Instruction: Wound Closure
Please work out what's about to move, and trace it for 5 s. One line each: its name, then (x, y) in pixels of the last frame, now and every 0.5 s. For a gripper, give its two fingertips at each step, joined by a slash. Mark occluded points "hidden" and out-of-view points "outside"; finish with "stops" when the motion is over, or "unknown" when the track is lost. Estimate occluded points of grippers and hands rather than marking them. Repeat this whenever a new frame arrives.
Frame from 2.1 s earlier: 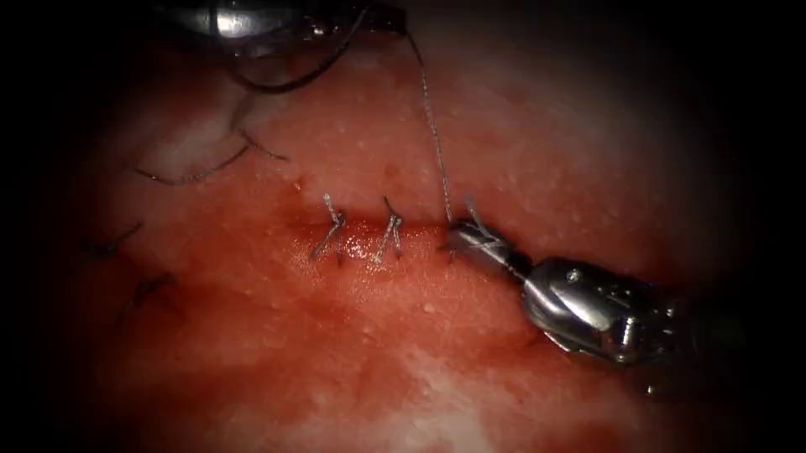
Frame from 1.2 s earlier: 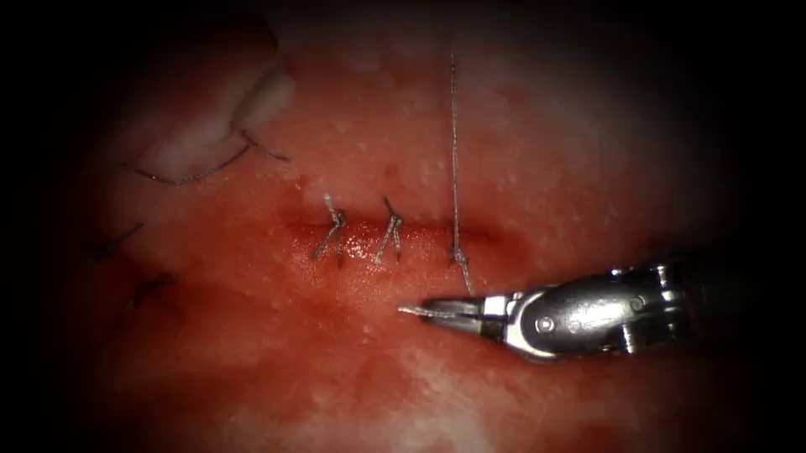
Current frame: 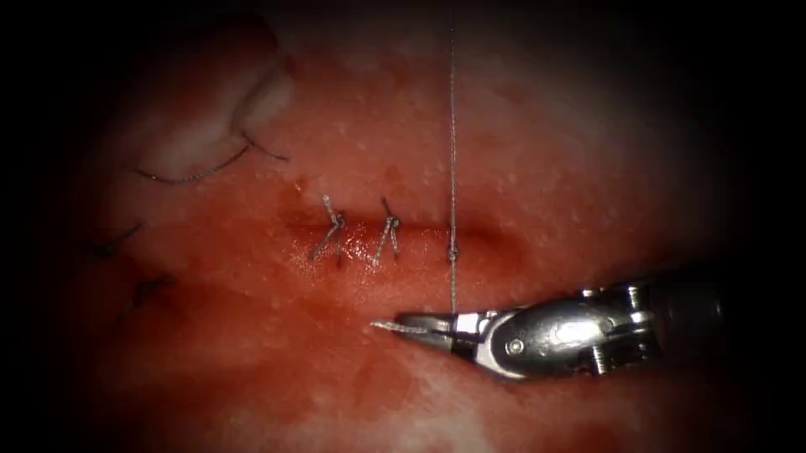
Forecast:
curved suture needle: hidden hidden hidden hidden hidden (384, 5) (355, 10) (341, 57) (352, 206) (353, 216) (353, 216)
long suture thread: (453, 113) (494, 120) (473, 102) (484, 101) (478, 101) (614, 122) (606, 119) (481, 114) (519, 129) stops
short suture tail: (426, 327) (426, 345) (380, 314) (362, 297) (364, 304) stops
left gripper: outside outside outside outside outside outside outside (441, 0)/(443, 3) (403, 0)/(408, 64) (394, 99)/(398, 163) (387, 205)/(389, 265)
right gripper: (398, 317)/(394, 328) (511, 266)/(489, 348) (466, 180)/(441, 241) (427, 152)/(402, 207) (387, 163)/(360, 218) (369, 201)/(365, 213) (443, 166)/(418, 228) (534, 212)/(512, 281) (540, 222)/(518, 291) (537, 223)/(515, 293) (534, 224)/(512, 294)

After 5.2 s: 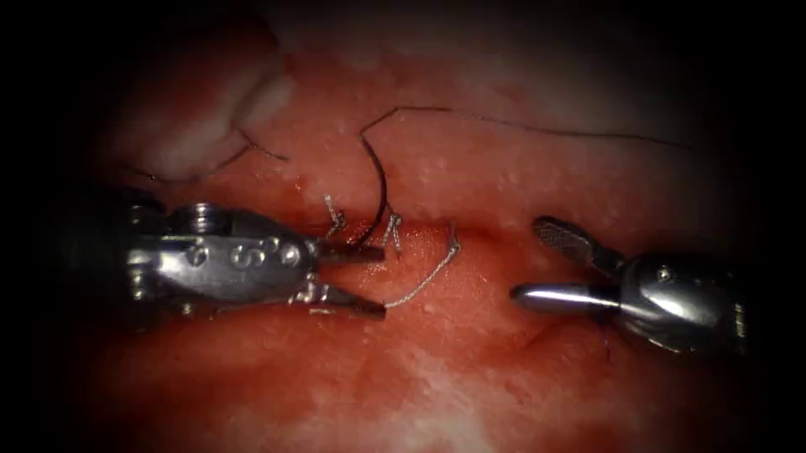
short suture tail: (365, 308) (365, 308) (367, 309) (369, 303) (404, 269) (417, 262) (422, 265) (423, 268) (429, 270) (421, 256) (321, 200)
left gripper: (384, 254)/(385, 312) (368, 286)/(371, 333) (344, 297)/(346, 323) (337, 298)/(338, 311) (382, 266)/(382, 280) (407, 266)/(407, 277) (418, 274)/(418, 282) (410, 280)/(410, 287) (415, 284)/(415, 292) (395, 277)/(395, 284) (295, 212)/(295, 224)
right gripper: (533, 224)/(510, 294) (524, 225)/(501, 298) (519, 228)/(496, 300) (508, 233)/(483, 307) (438, 230)/(414, 310) (411, 213)/(389, 294) (400, 195)/(380, 275) (395, 190)/(376, 267) (384, 201)/(370, 263) (385, 232)/(380, 255) (487, 221)/(469, 284)

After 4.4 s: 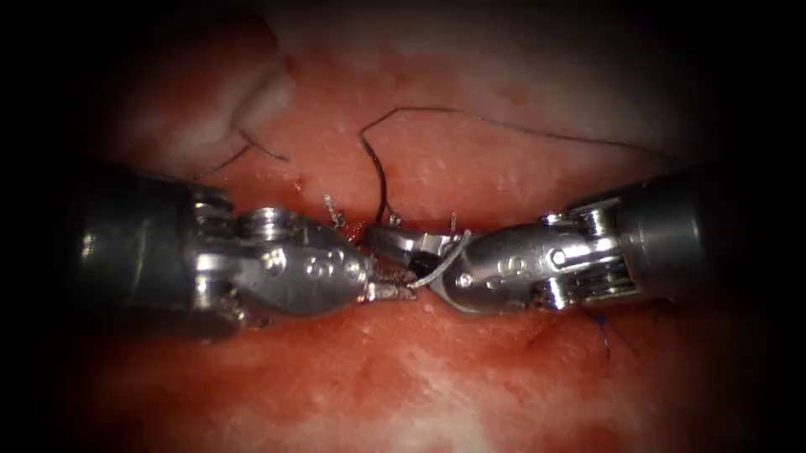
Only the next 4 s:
short suture tail: (441, 267) (341, 212) (253, 179) (214, 231) (189, 249) stops
left gripper: (416, 289)/(416, 296) (315, 225)/(315, 236) (225, 166)/(226, 197) (189, 133)/(194, 233) outside outside (309, 202)/(308, 281) (319, 219)/(322, 309) (287, 218)/(295, 306)
right gripper: (364, 234)/(363, 249) (467, 223)/(452, 279) (549, 214)/(523, 301) (552, 212)/(525, 296) (557, 210)/(529, 294) (555, 212)/(527, 297) (544, 210)/(521, 292) (533, 213)/(521, 295) (536, 224)/(526, 317)

